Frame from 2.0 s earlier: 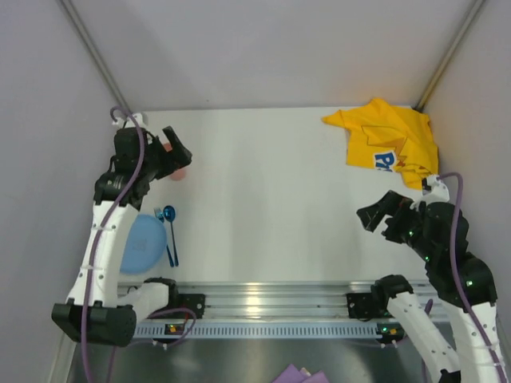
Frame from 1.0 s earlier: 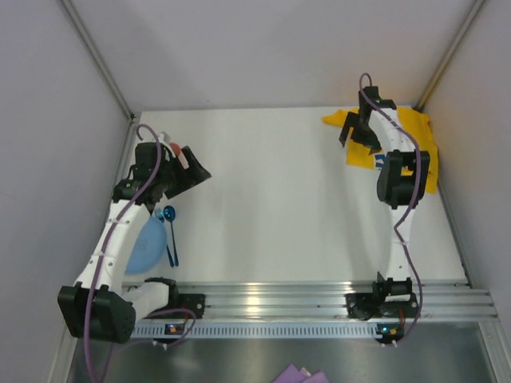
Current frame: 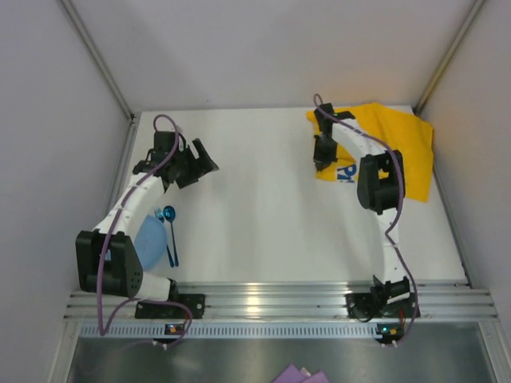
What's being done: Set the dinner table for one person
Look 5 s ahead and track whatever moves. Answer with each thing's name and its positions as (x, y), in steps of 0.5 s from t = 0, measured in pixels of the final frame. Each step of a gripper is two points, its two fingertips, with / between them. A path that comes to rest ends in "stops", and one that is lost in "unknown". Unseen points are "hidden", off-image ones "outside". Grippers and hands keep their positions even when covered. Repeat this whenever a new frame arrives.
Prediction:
yellow placemat: (376, 148) (286, 192) (267, 205) (270, 205) (282, 206) stops
pink cup: hidden hidden hidden (174, 161) (172, 162) (172, 162) (181, 157) (209, 150) (270, 168) (283, 174) (317, 164)
robot's left gripper: (198, 179)/(217, 168) (198, 177)/(217, 167) (192, 168)/(214, 160) (169, 153)/(192, 143) (150, 155)/(171, 142) (151, 158)/(171, 146) (164, 158)/(165, 158) (194, 141)/(194, 141) (257, 159)/(257, 159) (247, 149)/(267, 150) (178, 194)/(199, 189)
robot's right gripper: (318, 171)/(318, 171) (262, 194)/(288, 194) (292, 198)/(317, 202) (311, 195)/(323, 200) (326, 200)/(330, 202) (322, 209)/(325, 211) (317, 202)/(341, 211) (280, 129)/(305, 134) (274, 160)/(298, 163) (294, 172)/(295, 172) (355, 163)/(356, 163)

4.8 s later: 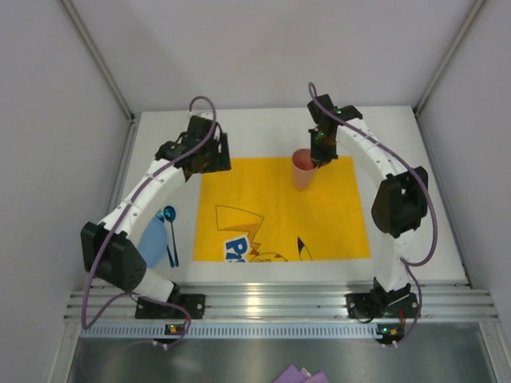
pink cup: (303, 168) (333, 160) (342, 158) stops
blue plate: (137, 244) (137, 244) (137, 244) (137, 244) (137, 244) (180, 200) (244, 191) (272, 205) (275, 209) (265, 207) (265, 207)
robot's left gripper: (204, 167)/(227, 165) (164, 207)/(184, 201) (156, 217)/(172, 211) (161, 229)/(172, 226) (166, 235)/(166, 235) (177, 195)/(177, 195) (279, 190)/(279, 190) (301, 215)/(306, 217) (277, 214)/(298, 217) (184, 228)/(204, 223) (171, 221)/(187, 215)
robot's right gripper: (317, 166)/(318, 166) (359, 159)/(359, 159) (349, 160)/(361, 163) (341, 166)/(362, 173) (343, 160)/(365, 168) (346, 158)/(373, 167) (364, 154)/(393, 166) (371, 178)/(401, 191) (352, 195)/(381, 206) (350, 201)/(380, 211) (346, 198)/(377, 206)

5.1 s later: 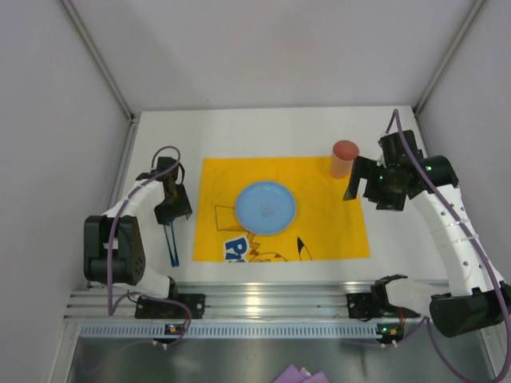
blue spoon: (172, 233) (172, 233) (177, 230) (178, 219) (207, 183) (285, 186) (319, 198) (322, 201) stops
robot's left gripper: (170, 224)/(187, 218) (168, 227)/(181, 221) (175, 222)/(178, 221) (176, 215)/(176, 215) (184, 164)/(184, 164) (291, 171)/(291, 171) (320, 187)/(320, 187) (313, 175)/(329, 171) (169, 220)/(184, 213) (157, 229)/(171, 224) (168, 230)/(173, 228)
robot's right gripper: (346, 198)/(377, 206) (348, 194)/(380, 202) (352, 193)/(385, 200) (353, 191)/(386, 198) (354, 190)/(387, 196) (359, 171)/(392, 181) (363, 182)/(396, 190) (359, 185)/(392, 192) (352, 187)/(385, 193) (347, 188)/(380, 194) (347, 187)/(380, 193)

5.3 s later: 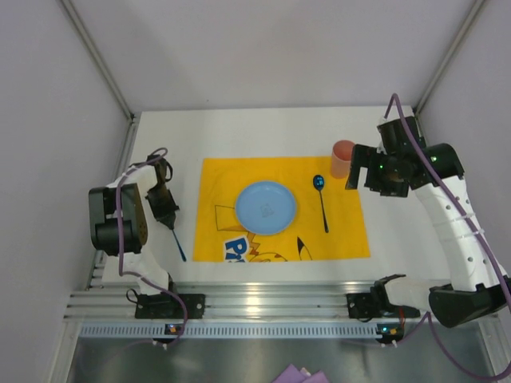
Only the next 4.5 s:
blue fork: (174, 232) (192, 210) (225, 199) (218, 205) (216, 209) stops
robot's left gripper: (171, 228)/(171, 228) (193, 178)/(193, 178) (228, 191)/(228, 191) (216, 204)/(216, 204) (208, 195)/(221, 194) (178, 181)/(205, 176) (150, 195)/(181, 188) (151, 215)/(175, 205) (163, 189)/(188, 184) (164, 188)/(189, 184)
robot's right gripper: (348, 186)/(381, 192) (350, 186)/(382, 191) (355, 186)/(388, 192) (358, 188)/(391, 194) (359, 191)/(393, 198) (385, 204)/(415, 214) (371, 235)/(393, 238) (377, 235)/(401, 238) (365, 221)/(392, 224) (348, 243)/(373, 242)

